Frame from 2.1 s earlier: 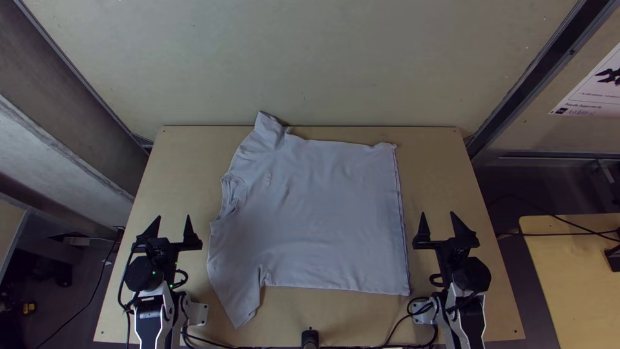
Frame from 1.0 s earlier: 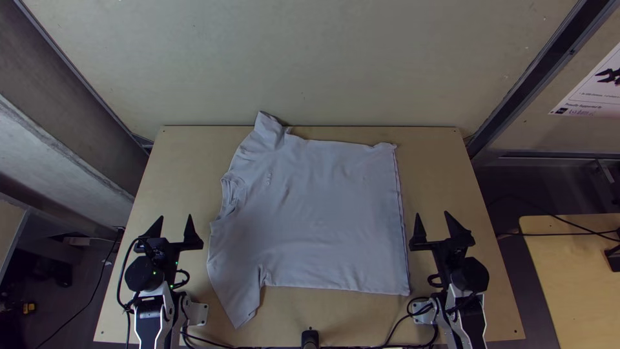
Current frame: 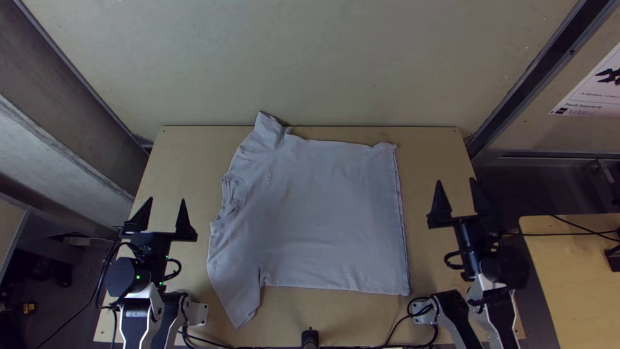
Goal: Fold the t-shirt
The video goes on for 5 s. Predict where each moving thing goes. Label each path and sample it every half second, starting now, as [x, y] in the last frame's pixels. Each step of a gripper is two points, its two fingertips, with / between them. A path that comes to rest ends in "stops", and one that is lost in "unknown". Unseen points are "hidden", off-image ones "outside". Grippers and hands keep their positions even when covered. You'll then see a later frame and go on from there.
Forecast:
robot's left gripper: [154, 195]/[189, 198] [151, 148]/[188, 152] [177, 108]/[209, 113] [205, 109]/[231, 112] [224, 120]/[248, 122] [235, 131]/[257, 133] [238, 134]/[259, 137] [236, 135]/[257, 138] [235, 133]/[256, 135] [232, 133]/[254, 135] [231, 127]/[250, 128]
robot's right gripper: [436, 179]/[471, 176] [445, 129]/[483, 129] [434, 95]/[469, 96] [414, 95]/[444, 98] [396, 112]/[421, 118] [396, 118]/[420, 124] [399, 123]/[423, 130] [395, 133]/[417, 140] [386, 135]/[407, 144] [378, 142]/[398, 151] [378, 135]/[398, 143]

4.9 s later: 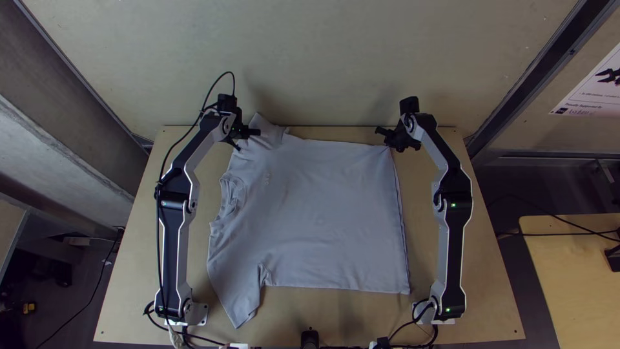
robot's left gripper: [231, 131]/[253, 133] [225, 121]/[225, 121] [222, 127]/[222, 127] [218, 144]/[218, 144] [214, 161]/[214, 161] [206, 183]/[226, 181] [201, 192]/[226, 191] [198, 210]/[224, 211] [205, 263]/[232, 265] [203, 281]/[231, 280] [206, 281]/[234, 286]
robot's right gripper: [378, 139]/[398, 147] [376, 125]/[396, 133] [372, 131]/[393, 137] [376, 135]/[398, 142] [379, 152]/[402, 157] [378, 170]/[401, 175] [386, 166]/[410, 171] [405, 168]/[433, 175] [413, 183]/[440, 194] [412, 188]/[438, 201] [410, 191]/[436, 204]

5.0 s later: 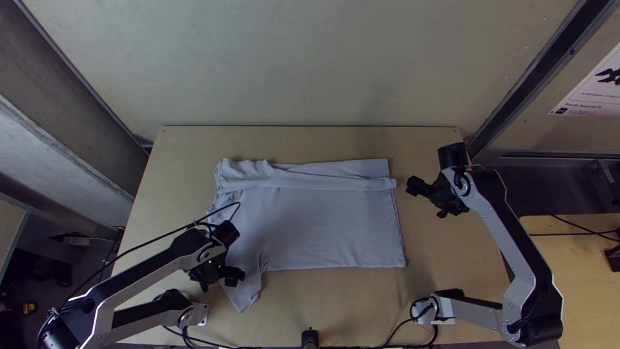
light grey t-shirt: [300, 220] [300, 220] [300, 219] [300, 219] [301, 217] [301, 212] [302, 204] [302, 195] [302, 191] [302, 187] [302, 186]
robot's left gripper: [206, 281]/[234, 286] [209, 276]/[237, 282] [207, 274]/[234, 279] [207, 273]/[234, 278] [207, 273]/[235, 277] [206, 259]/[234, 261] [191, 233]/[219, 232] [190, 210]/[219, 209] [195, 186]/[222, 185] [204, 174]/[229, 173] [216, 165]/[238, 159]
robot's right gripper: [410, 191]/[436, 204] [405, 212]/[432, 223] [395, 249]/[423, 254] [390, 267]/[417, 270] [387, 258]/[413, 261] [387, 247]/[414, 249] [392, 234]/[419, 237] [391, 206]/[418, 209] [384, 184]/[409, 187] [379, 174]/[403, 176] [388, 174]/[412, 177]

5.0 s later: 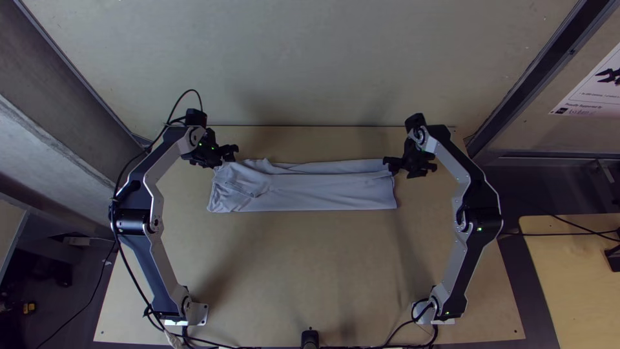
light grey t-shirt: [302, 186] [302, 186] [302, 186] [302, 186] [302, 186] [303, 186] [280, 188] [248, 190] [217, 190] [227, 188] [249, 189]
robot's left gripper: [216, 165]/[238, 159] [204, 162]/[223, 150] [199, 181]/[213, 169] [201, 189]/[212, 178] [213, 188]/[221, 177] [238, 188]/[252, 181] [232, 193]/[251, 186] [175, 195]/[198, 189] [136, 181]/[165, 184] [163, 167]/[192, 177] [206, 165]/[232, 177]
robot's right gripper: [388, 174]/[412, 177] [407, 156]/[435, 160] [420, 150]/[451, 154] [418, 161]/[448, 164] [411, 163]/[441, 165] [406, 164]/[435, 165] [403, 173]/[432, 175] [402, 176]/[430, 179] [401, 177]/[430, 180] [403, 182]/[432, 184] [407, 185]/[435, 189]

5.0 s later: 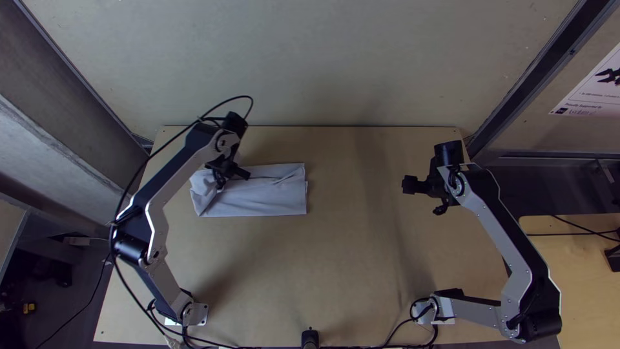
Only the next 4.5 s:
light grey t-shirt: [249, 189] [258, 189] [261, 188] stops
robot's left gripper: [206, 165]/[232, 177] [237, 167]/[261, 180] [275, 171]/[298, 181] [312, 174]/[335, 176] [266, 139]/[293, 146] [171, 114]/[207, 121] [114, 155]/[158, 157] [145, 202]/[182, 203] [170, 214]/[202, 218] [170, 214]/[202, 218]
robot's right gripper: [407, 185]/[435, 189] [410, 190]/[439, 194] [408, 195]/[436, 199] [404, 200]/[431, 203] [418, 154]/[449, 157] [459, 108]/[503, 106] [484, 167]/[531, 166] [443, 202]/[481, 201] [417, 211]/[446, 211] [417, 211]/[447, 210]

